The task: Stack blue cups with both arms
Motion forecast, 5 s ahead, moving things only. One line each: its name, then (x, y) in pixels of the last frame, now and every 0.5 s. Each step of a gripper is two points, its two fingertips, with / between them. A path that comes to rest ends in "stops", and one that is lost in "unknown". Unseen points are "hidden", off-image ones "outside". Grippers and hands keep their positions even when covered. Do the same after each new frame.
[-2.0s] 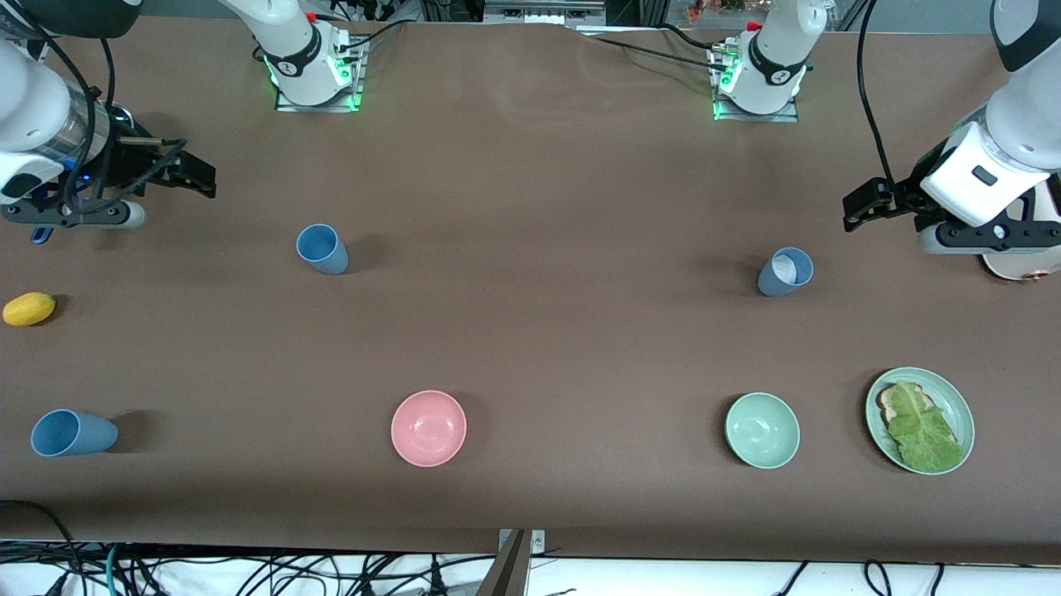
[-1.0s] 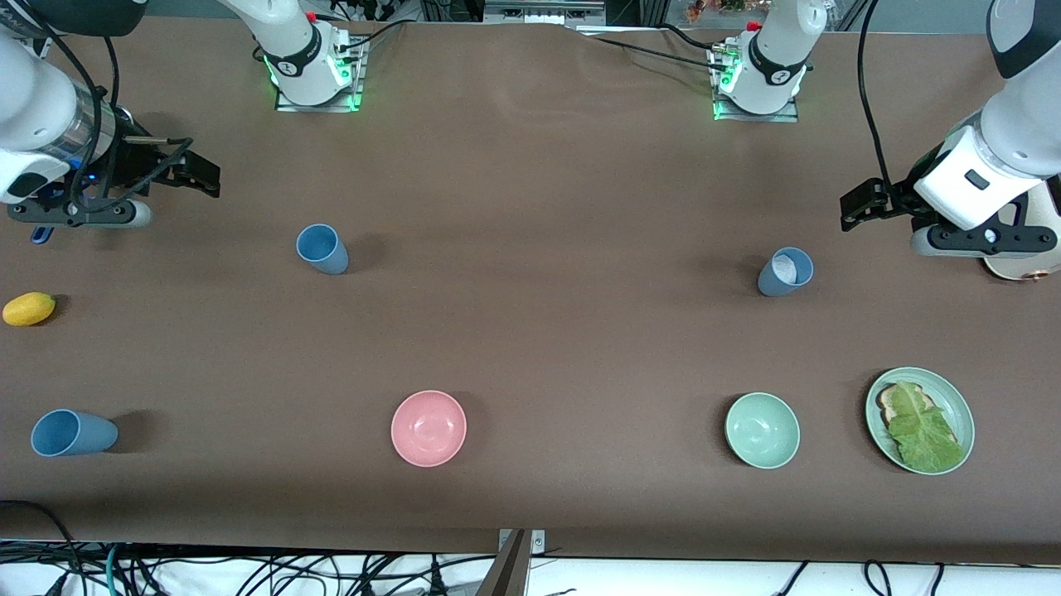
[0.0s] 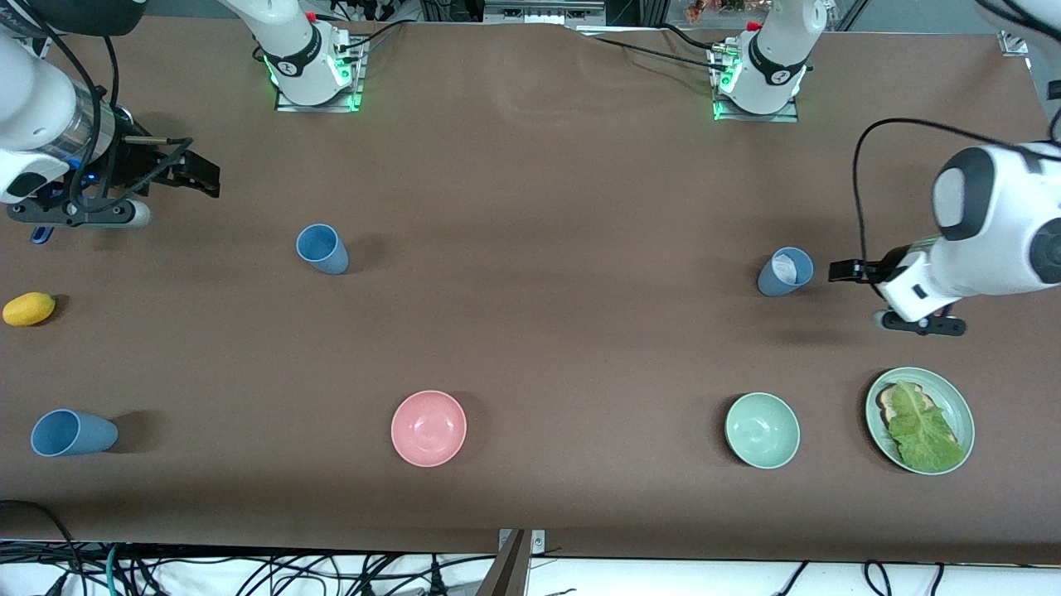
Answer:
blue cup with white contents: (786, 272) (786, 271) (791, 268) (766, 269) (694, 266) (574, 248) (564, 250) stops
robot's left gripper: (834, 275)/(882, 280) (796, 268)/(837, 274) (805, 271)/(814, 273) (810, 273)/(811, 273) (709, 269)/(710, 269) (588, 246)/(589, 246) (578, 253)/(582, 253) (562, 252)/(596, 252) (584, 226)/(636, 226) (744, 258)/(802, 265) (828, 243)/(893, 251)

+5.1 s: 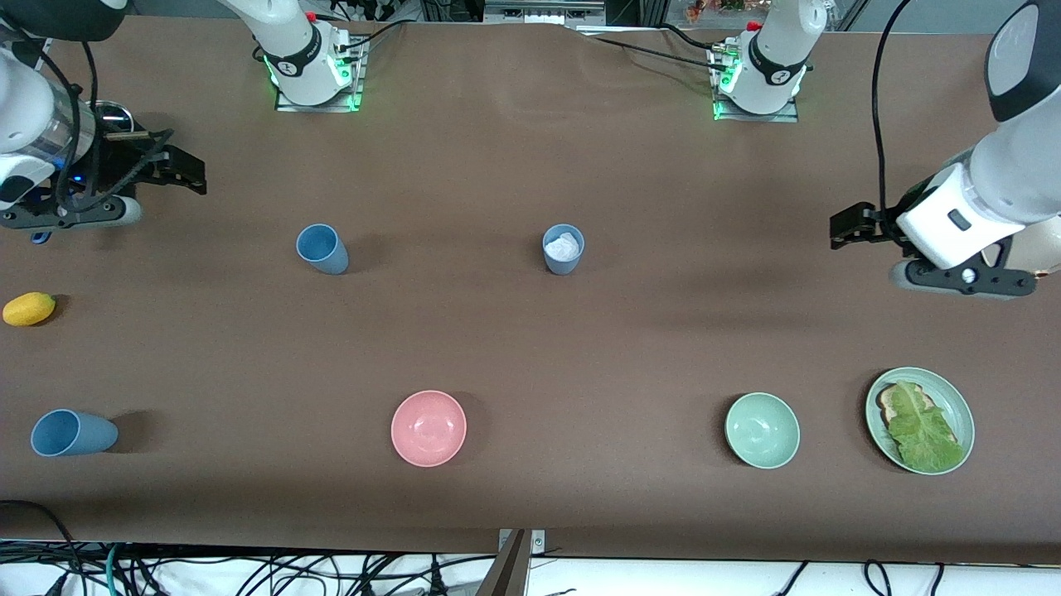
empty blue cup: (322, 248) (322, 248) (322, 248) (322, 248) (322, 248) (322, 248) (322, 248) (321, 249) (328, 253) (357, 251) (404, 246)
robot's left gripper: (835, 242)/(900, 249) (851, 227)/(916, 230) (847, 219)/(910, 222) (845, 218)/(908, 222) (846, 215)/(908, 219) stops
robot's right gripper: (137, 193)/(202, 188) (131, 199)/(194, 190) (139, 217)/(198, 206) (192, 237)/(245, 225) (243, 248)/(288, 238) (259, 245)/(302, 236) (271, 253)/(309, 244) (291, 251)/(302, 249) (306, 256)/(308, 255) (310, 255)/(313, 255) (408, 244)/(410, 244)

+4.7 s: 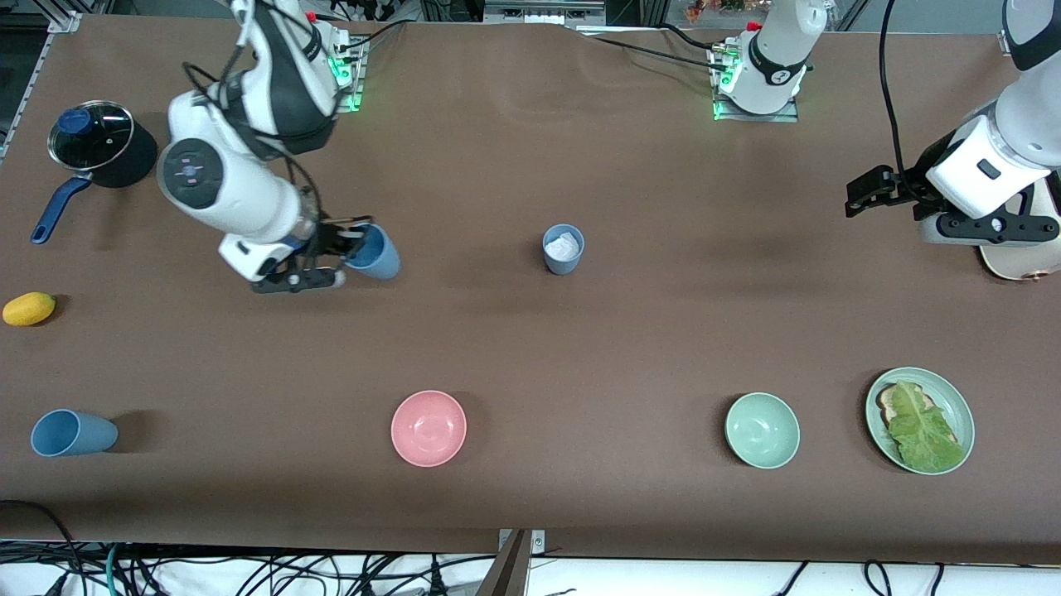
empty blue cup: (371, 250) (436, 242) (500, 235) (564, 227) (567, 230) (565, 233) stops
robot's right gripper: (350, 252)/(353, 252) (466, 236)/(469, 236) (537, 216)/(540, 217) (546, 219)/(549, 220) (545, 221)/(548, 222) (544, 222)/(547, 222) (538, 221)/(553, 226) (521, 223)/(561, 233) (388, 250)/(442, 254) (205, 222)/(261, 223) (104, 204)/(167, 203)

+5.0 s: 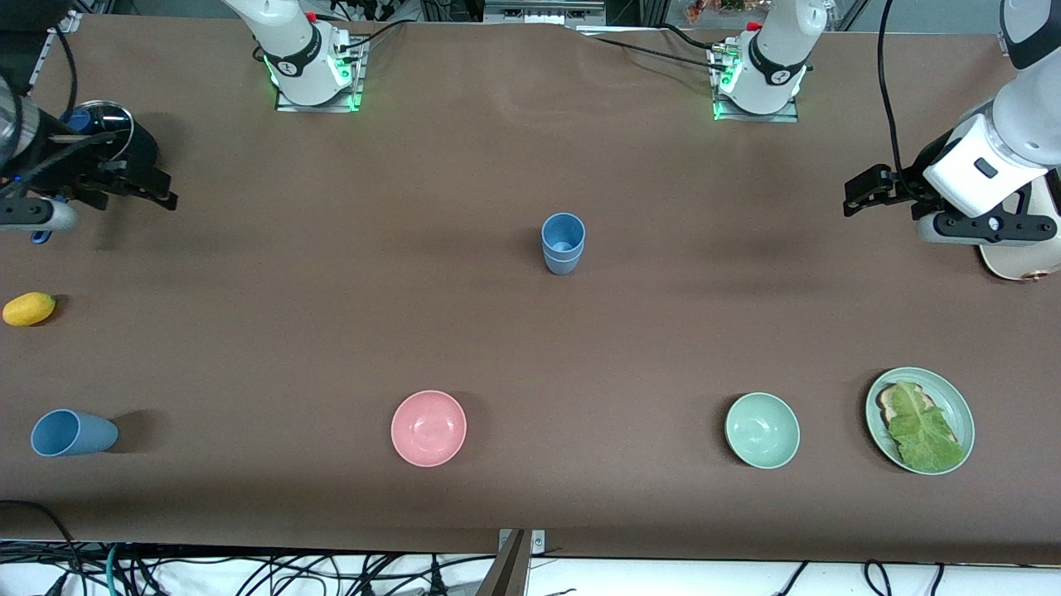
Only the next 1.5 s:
robot's right gripper: (107, 204)/(170, 204) (82, 199)/(146, 197) stops

